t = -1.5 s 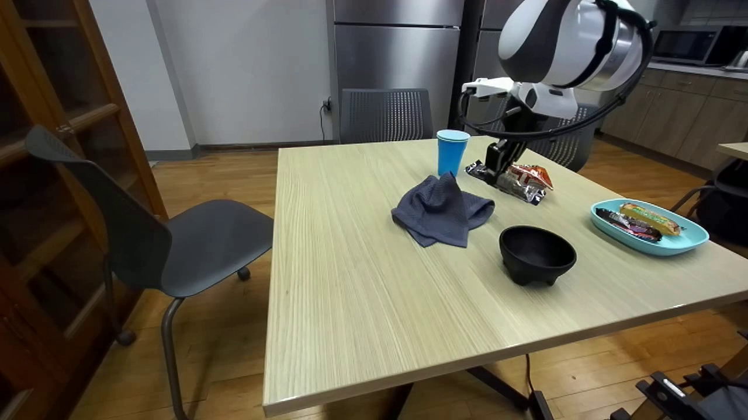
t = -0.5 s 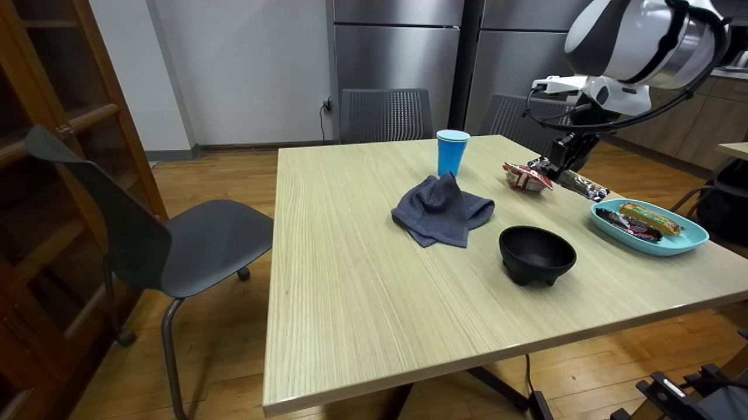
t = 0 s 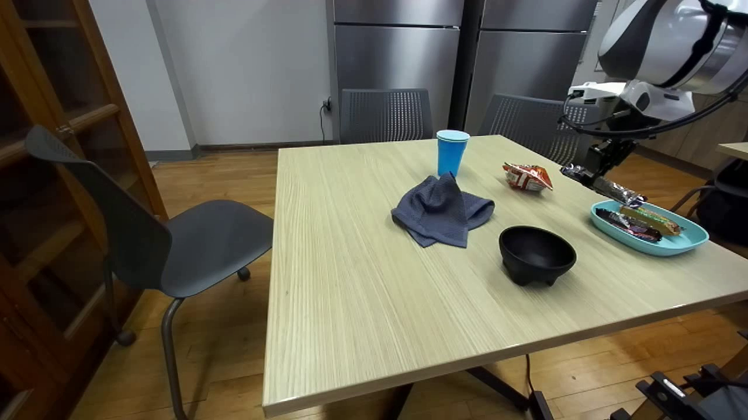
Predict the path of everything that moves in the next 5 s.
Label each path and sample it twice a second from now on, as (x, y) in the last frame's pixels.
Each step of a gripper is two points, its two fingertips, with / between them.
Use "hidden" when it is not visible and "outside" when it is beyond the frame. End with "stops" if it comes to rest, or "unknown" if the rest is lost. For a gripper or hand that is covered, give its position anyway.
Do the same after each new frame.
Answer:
silver foil snack bar: (603, 187) (621, 194) (639, 201) (655, 209) (645, 225) stops
gripper: (585, 185)/(592, 181) (613, 193)/(620, 190) (635, 204)/(643, 201) (636, 206)/(643, 203) (627, 203)/(644, 196) (587, 191)/(605, 181) (540, 188)/(553, 177) (510, 188)/(517, 175) (503, 199)/(505, 183) (497, 210)/(495, 192) (492, 213)/(489, 196)

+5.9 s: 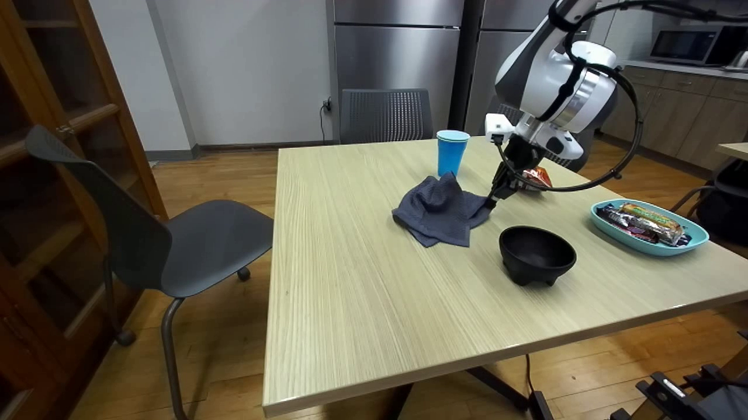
dark blue-grey towel: (441, 211) (442, 208) (452, 199) (461, 192) (475, 178) (486, 173) (491, 171) (500, 170) (508, 169) (518, 172) (538, 178)
gripper: (488, 207)/(488, 206) (483, 189)/(483, 188) (489, 166)/(488, 165) (492, 152)/(492, 150) (504, 127)/(504, 125) (515, 118)/(515, 116) (524, 119)/(524, 117) (536, 111)/(536, 109) (548, 112)/(548, 110) (567, 123)/(567, 121) (598, 137)/(597, 135)

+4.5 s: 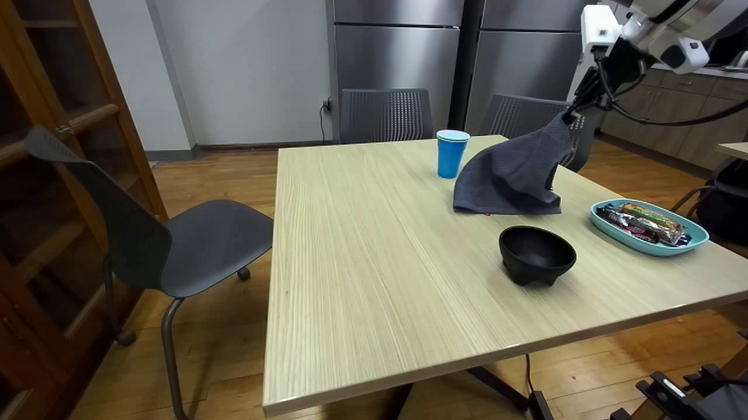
dark blue-grey towel: (517, 171) (537, 178) (548, 178) (560, 173) (573, 168) (578, 164) (577, 157) (573, 154) (567, 153) stops
gripper: (565, 121)/(565, 120) (597, 136)/(596, 135) (607, 131)/(607, 130) (619, 114)/(618, 113) (630, 101)/(630, 100) (637, 90)/(637, 88) (629, 79)/(630, 78) (620, 72)/(621, 71) (614, 73)/(615, 73) (609, 63)/(610, 62) (614, 64)/(615, 64)

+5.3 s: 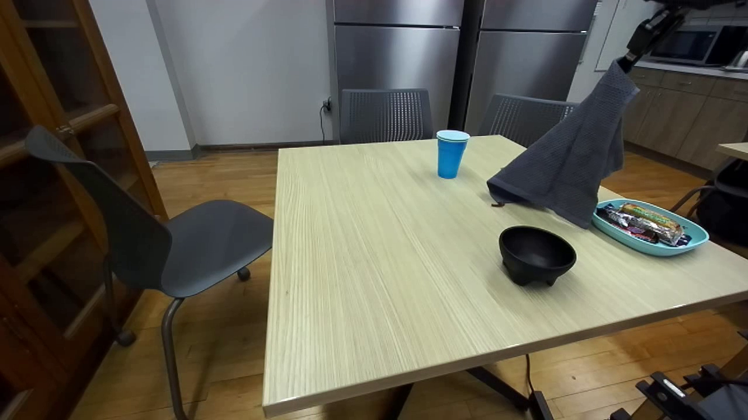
dark blue-grey towel: (569, 157) (583, 160) (594, 164) (604, 167) (613, 167) (623, 168) (630, 170) (633, 172) (637, 181) (641, 188) (643, 187)
gripper: (621, 70)/(622, 69) (637, 73)/(638, 72) (651, 72)/(652, 71) (665, 80)/(666, 79) (684, 72)/(685, 71) (695, 69)/(696, 68) (701, 75)/(703, 74) (705, 80)/(707, 79) (713, 96)/(714, 95) (711, 114)/(713, 114) (720, 111)/(722, 110)

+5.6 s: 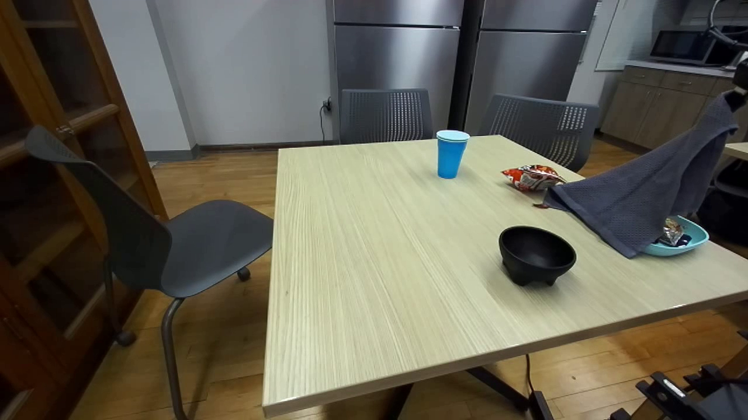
dark blue-grey towel: (646, 187) (652, 192) (658, 197) (659, 203) (656, 209) (648, 213) stops
gripper: (732, 103)/(734, 103) (747, 111)/outside (746, 120)/(747, 119) (723, 144)/(725, 143) (709, 156)/(711, 155) (687, 178)/(688, 177) (684, 193)/(685, 192) (682, 201)/(683, 200) (696, 204)/(697, 202) (708, 213)/(709, 211) (712, 217)/(713, 216)

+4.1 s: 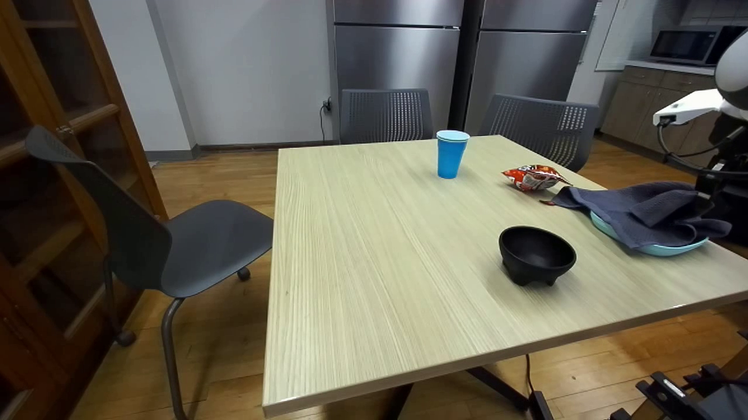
gripper: (699, 205)/(700, 204) (710, 215)/(711, 213) (711, 218)/(714, 214) (705, 201)/(721, 186) (692, 186)/(714, 170) (658, 166)/(680, 157) (648, 157)/(664, 153) (647, 162)/(655, 162) stops

